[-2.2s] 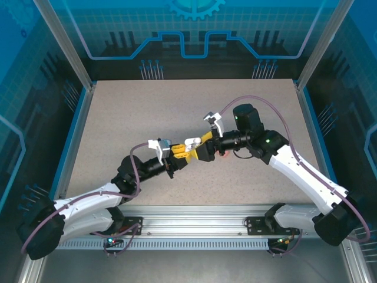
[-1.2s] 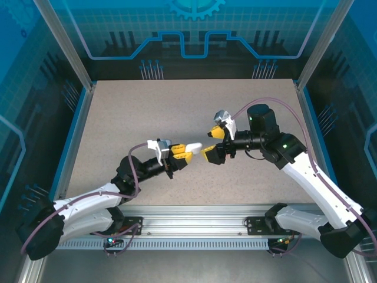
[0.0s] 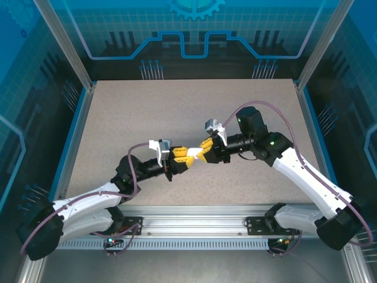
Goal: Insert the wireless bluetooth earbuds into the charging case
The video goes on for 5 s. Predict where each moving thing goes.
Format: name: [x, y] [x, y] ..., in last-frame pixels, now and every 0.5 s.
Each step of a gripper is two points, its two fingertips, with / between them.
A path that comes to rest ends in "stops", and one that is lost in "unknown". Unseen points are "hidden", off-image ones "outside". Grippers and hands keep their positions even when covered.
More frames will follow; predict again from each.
white charging case: [195, 153] [205, 151] [206, 158] [207, 164] [208, 170] stops
robot's left gripper: [192, 152]/[193, 157] [177, 141]/[186, 159] [163, 140]/[176, 156] [163, 139]/[177, 154] [161, 137]/[177, 148] [148, 135]/[166, 136] [149, 145]/[166, 148] [155, 143]/[171, 147] [158, 146]/[170, 148] [160, 146]/[171, 149] [180, 144]/[190, 150]
robot's right gripper: [199, 155]/[199, 151] [207, 152]/[209, 150] [207, 169]/[210, 168] [206, 171]/[212, 170] [211, 161]/[221, 157] [220, 152]/[237, 145] [222, 154]/[240, 147] [223, 154]/[241, 148] [222, 154]/[240, 147] [220, 155]/[238, 150] [214, 143]/[225, 146]

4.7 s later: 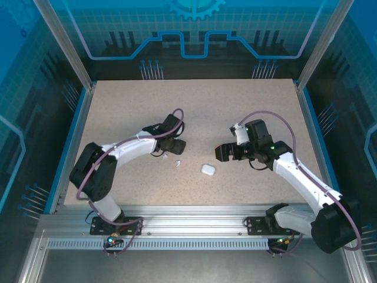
white charging case: hidden [191, 144] [193, 144] [193, 144] hidden hidden [221, 122] [220, 123] [222, 125] [219, 129] [214, 143]
robot's left gripper: [169, 143]/[179, 147] [183, 145]/[193, 152] [189, 143]/[197, 151] [189, 142]/[197, 150] [178, 139]/[192, 151] [171, 138]/[187, 149] [168, 138]/[185, 150] [167, 138]/[184, 150] [168, 140]/[185, 153] [182, 143]/[195, 163] [196, 137]/[208, 158]
robot's right gripper: [217, 153]/[232, 150] [210, 141]/[220, 144] [198, 139]/[206, 140] [197, 144]/[205, 145] [215, 133]/[231, 132] [212, 125]/[229, 117] [213, 127]/[228, 119] [214, 127]/[225, 121] [217, 132]/[227, 129] [213, 128]/[221, 128] [210, 142]/[215, 141]

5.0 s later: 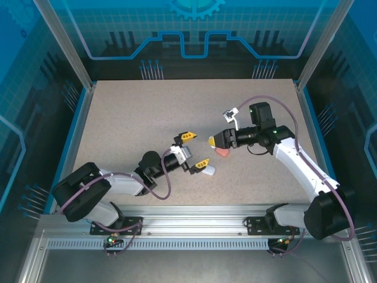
white charging case: [214, 143] [208, 149] [204, 151] [204, 151] [203, 151] [202, 153] [201, 156] hidden hidden hidden hidden
robot's left gripper: [196, 137]/[208, 158] [204, 137]/[213, 158] [206, 141]/[212, 155] [206, 141]/[211, 155] [207, 143]/[211, 154] [205, 147]/[209, 157] [205, 150]/[208, 160] [205, 150]/[209, 160] [205, 150]/[209, 160] [204, 147]/[210, 163] [186, 136]/[196, 155]
robot's right gripper: [210, 142]/[215, 141] [204, 148]/[208, 147] [201, 151]/[205, 150] [201, 150]/[205, 150] [201, 150]/[206, 149] [205, 149]/[216, 145] [199, 156]/[209, 153] [199, 157]/[207, 155] [202, 157]/[206, 156] [203, 158]/[206, 157] [217, 152]/[218, 152]

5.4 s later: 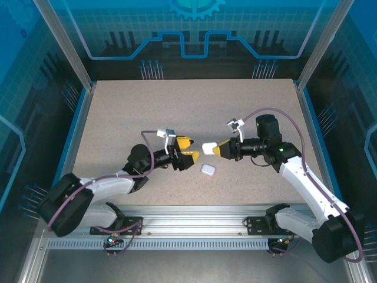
white charging case: [210, 149] [210, 146] [210, 145] [210, 145] [210, 144] [209, 143] [207, 144] [205, 148] [203, 152] [202, 157] [201, 161]
robot's left gripper: [193, 141]/[199, 153] [204, 141]/[205, 147] [207, 143]/[207, 146] [206, 143]/[207, 144] [206, 144]/[207, 146] [207, 144]/[207, 149] [207, 145]/[207, 148] [206, 146]/[207, 148] [201, 157]/[202, 161] [199, 161]/[200, 166] [199, 162]/[200, 166]
robot's right gripper: [215, 149]/[216, 148] [215, 148]/[216, 146] [214, 146]/[216, 144] [213, 145]/[216, 142] [213, 146]/[214, 144] [213, 144]/[214, 143] [210, 146]/[212, 145] [213, 149]/[219, 143] [219, 154]/[229, 137] [208, 172]/[211, 148] [205, 166]/[209, 147]

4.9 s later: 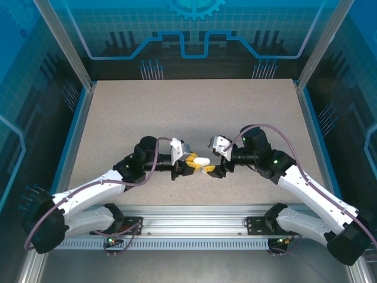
white charging case: [201, 162] [201, 160] [200, 158] [197, 158] [180, 159] [170, 161] [168, 161] [168, 161] [168, 160] [172, 159] [184, 160]
robot's left gripper: [199, 161]/[200, 166] [199, 159]/[200, 164] [199, 161]/[200, 165] [196, 159]/[197, 163] [177, 160]/[179, 165] [167, 163]/[170, 168] [166, 164]/[169, 168] [166, 164]/[169, 168] [166, 164]/[169, 168] [171, 161]/[173, 165] [184, 164]/[186, 167]
robot's right gripper: [205, 167]/[209, 147] [204, 162]/[209, 145] [206, 153]/[211, 137] [211, 147]/[221, 130] [204, 148]/[217, 144] [177, 158]/[187, 156] [172, 163]/[180, 161] [174, 165]/[180, 162] [177, 164]/[179, 162] [194, 158]/[197, 157] [210, 144]/[212, 142]

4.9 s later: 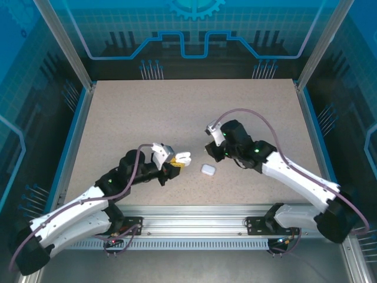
white charging case: [183, 159] [190, 162] [191, 162] [192, 162] [192, 162] [190, 159] [188, 157] stops
white earbud: [205, 150] [204, 153] [195, 159] [192, 160] [191, 160] [191, 159] [190, 157] stops
robot's left gripper: [181, 161]/[183, 165] [189, 164]/[191, 167] [190, 165]/[192, 168] [190, 164]/[192, 168] [191, 163]/[192, 167] [191, 162]/[193, 166] [188, 161]/[190, 165] [184, 157]/[186, 161] stops
robot's right gripper: [208, 146]/[210, 145] [207, 152]/[208, 149] [202, 157]/[203, 154] [199, 159]/[200, 156] [199, 160]/[200, 157] [197, 164]/[201, 155] [206, 153]/[219, 135] [201, 155]/[213, 138] [190, 161]/[203, 145] [191, 157]/[206, 143] [194, 156]/[209, 141]

